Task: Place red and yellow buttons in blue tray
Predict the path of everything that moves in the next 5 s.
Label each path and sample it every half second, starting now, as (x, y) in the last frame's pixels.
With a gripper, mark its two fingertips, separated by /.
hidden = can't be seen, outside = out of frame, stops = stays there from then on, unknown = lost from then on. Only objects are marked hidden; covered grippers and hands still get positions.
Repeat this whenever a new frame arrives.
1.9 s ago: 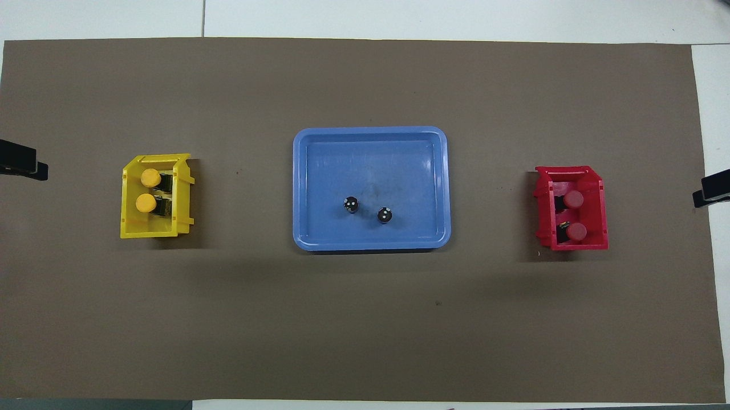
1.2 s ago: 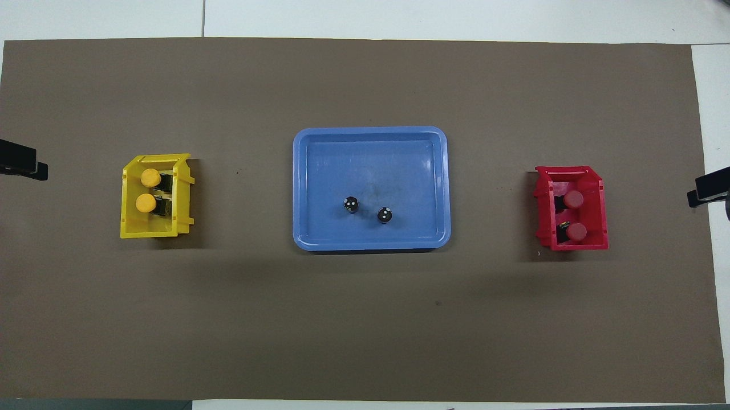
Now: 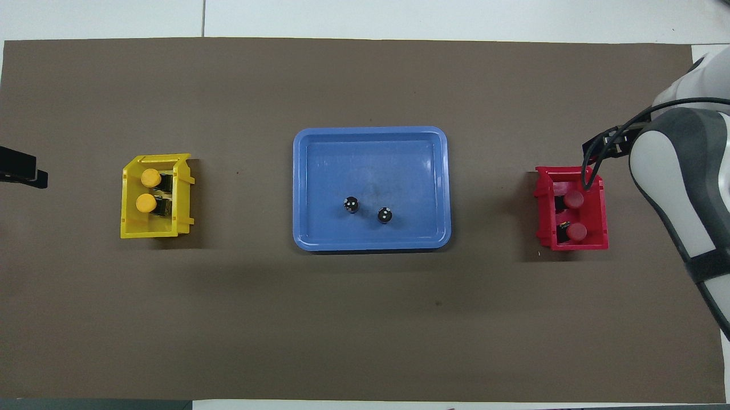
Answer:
red push button: (569, 200) (569, 200) (569, 200) (569, 200) (569, 200) (570, 200) (569, 189) (550, 158) hidden hidden hidden
robot's left gripper: (37, 179)/outside (52, 196)/outside (55, 200)/outside (56, 200)/outside (55, 199)/outside (55, 199)/outside (54, 198)/outside (91, 194)/(34, 201) (156, 215)/(108, 217) (175, 203)/(132, 205) (162, 201)/(122, 195)
robot's right gripper: (635, 155)/(589, 159) (607, 178)/(572, 181) (595, 185)/(561, 187) (589, 191)/(557, 194) (587, 195)/(556, 198) (582, 196)/(562, 199) (596, 183)/(576, 186) (538, 150)/(516, 153) (436, 147)/(416, 148) (423, 148)/(404, 149) (423, 155)/(397, 157)

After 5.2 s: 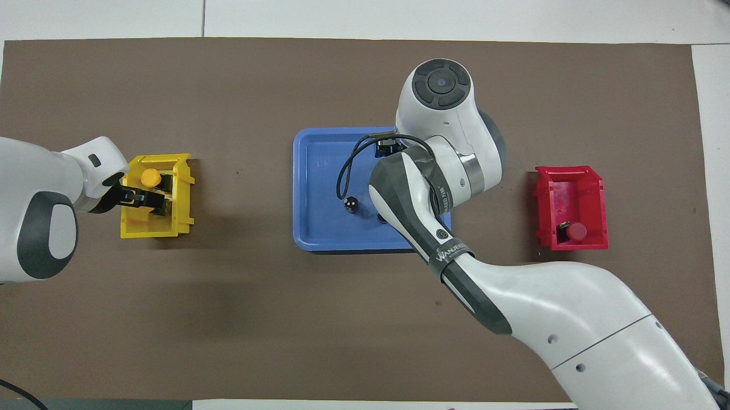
red push button: (571, 232) (571, 232) (571, 232) (571, 232) (571, 232) (571, 232) (571, 232) (571, 232) (572, 226) (572, 189) (528, 155)
yellow push button: (152, 205) (152, 205) (152, 205) (152, 202) (152, 192) (217, 180) (336, 184) (350, 170) (354, 167) stops
robot's left gripper: (157, 200)/(116, 195) (154, 200)/(126, 197) (156, 202)/(132, 201) (157, 200)/(138, 200) (138, 193)/(117, 193) (227, 166)/(205, 171) (340, 177)/(321, 179) (353, 160)/(335, 162) (358, 159)/(339, 160) (370, 158)/(328, 161) (297, 131)/(250, 137)
robot's right gripper: (428, 152)/(392, 155) (504, 125)/(454, 126) (611, 173)/(566, 177) (601, 213)/(564, 216) (595, 218)/(563, 222) (590, 223)/(560, 228) (596, 227)/(567, 232) (589, 230)/(568, 234) (586, 222)/(568, 226) (597, 183)/(576, 187) (538, 152)/(516, 154)

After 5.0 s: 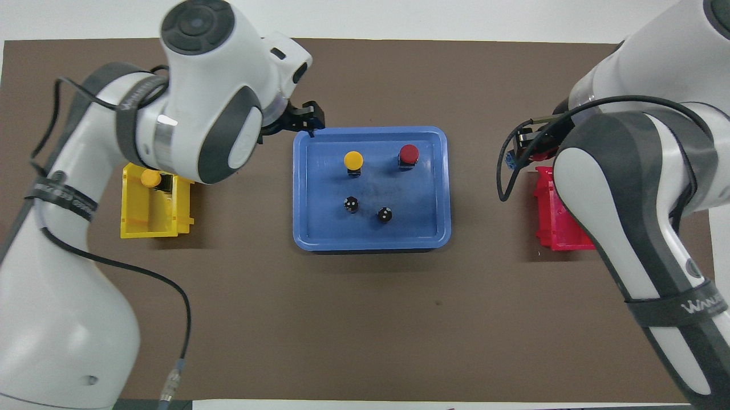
red push button: (528, 155) hidden hidden hidden hidden hidden hidden hidden hidden hidden (382, 161)
robot's left gripper: (311, 131)/(264, 137) (200, 154)/(155, 156) (170, 168)/(128, 168) (156, 167)/(123, 167) (153, 170)/(122, 170) (156, 179)/(126, 179) (158, 177)/(133, 178) (161, 174)/(137, 175) (161, 173)/(138, 174) (157, 173)/(139, 174) (154, 173)/(135, 174)
robot's right gripper: (545, 154)/(522, 156) (434, 138)/(412, 137) (392, 138)/(372, 133) (395, 142)/(376, 137) (395, 149)/(377, 145) (391, 153)/(373, 149) (395, 163)/(378, 159) (401, 162)/(374, 156) (401, 161)/(374, 155) (401, 153)/(374, 147) (458, 129)/(421, 123)

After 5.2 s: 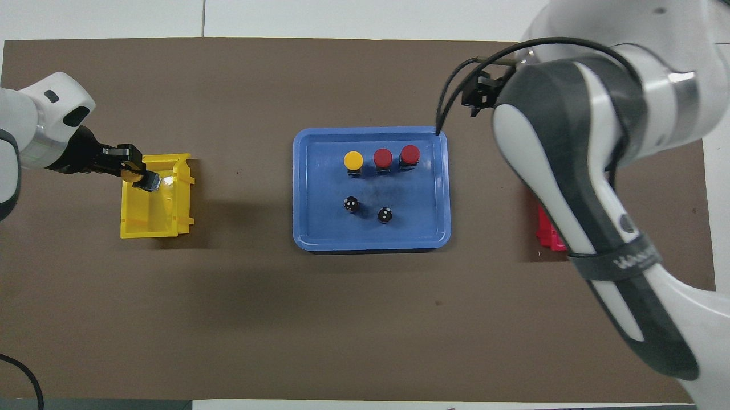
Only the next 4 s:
yellow push button: (140, 178) (193, 157) (288, 158) (319, 164) stops
robot's left gripper: (141, 168)/(120, 170) (199, 143)/(175, 148) (307, 145)/(287, 150) (324, 153)/(306, 157) (326, 154)/(308, 158) (331, 155)/(312, 159) (339, 152)/(304, 159) (307, 141)/(263, 153) (157, 166)/(97, 167)
robot's right gripper: (524, 119)/(472, 112) (689, 147)/(624, 140) outside/(677, 172) outside/(672, 177) outside/(669, 190) outside/(668, 192) outside/(681, 189) outside/(676, 187) outside/(670, 187)

